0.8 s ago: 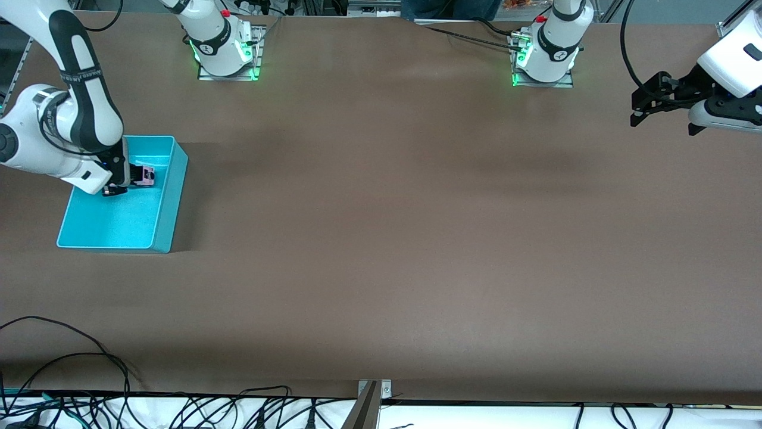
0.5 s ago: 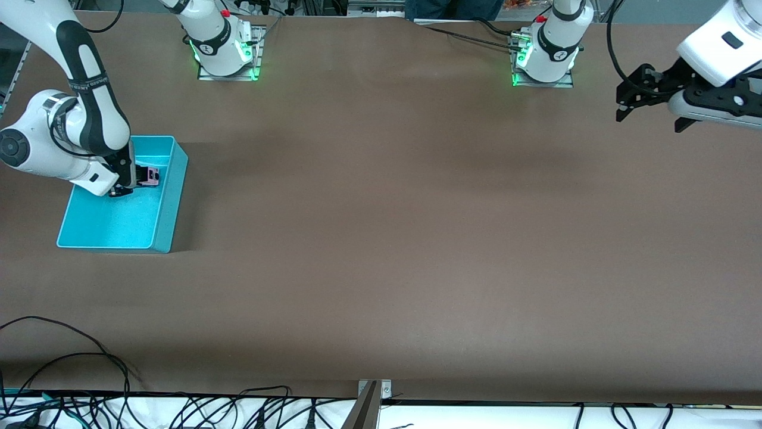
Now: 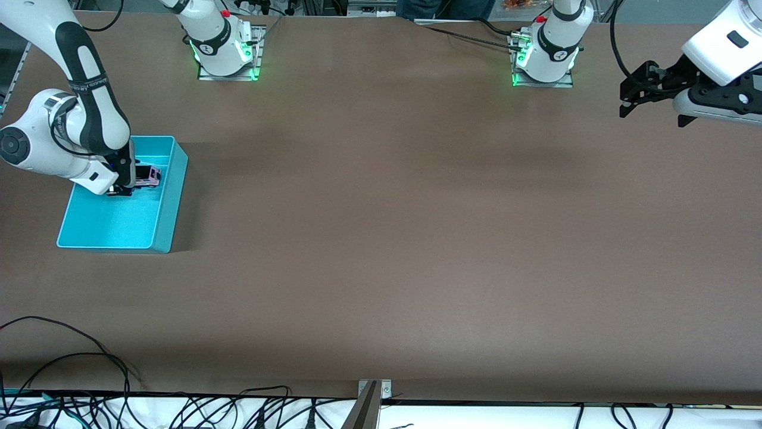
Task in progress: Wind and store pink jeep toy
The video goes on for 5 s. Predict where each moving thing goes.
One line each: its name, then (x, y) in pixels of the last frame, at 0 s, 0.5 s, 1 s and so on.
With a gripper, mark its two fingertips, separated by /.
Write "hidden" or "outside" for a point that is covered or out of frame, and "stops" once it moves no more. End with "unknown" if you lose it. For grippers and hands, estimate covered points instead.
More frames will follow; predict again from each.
robot's left gripper: (625, 112)/(678, 121) (649, 116)/(702, 121) (639, 114)/(692, 121) (632, 112)/(684, 121) stops
robot's right gripper: (137, 187)/(137, 162) (142, 203)/(140, 172) (130, 212)/(134, 178) (109, 207)/(129, 172) (88, 196)/(125, 170) (82, 181)/(127, 174) (60, 166)/(109, 162) (65, 150)/(113, 145) (68, 152)/(116, 148) stops

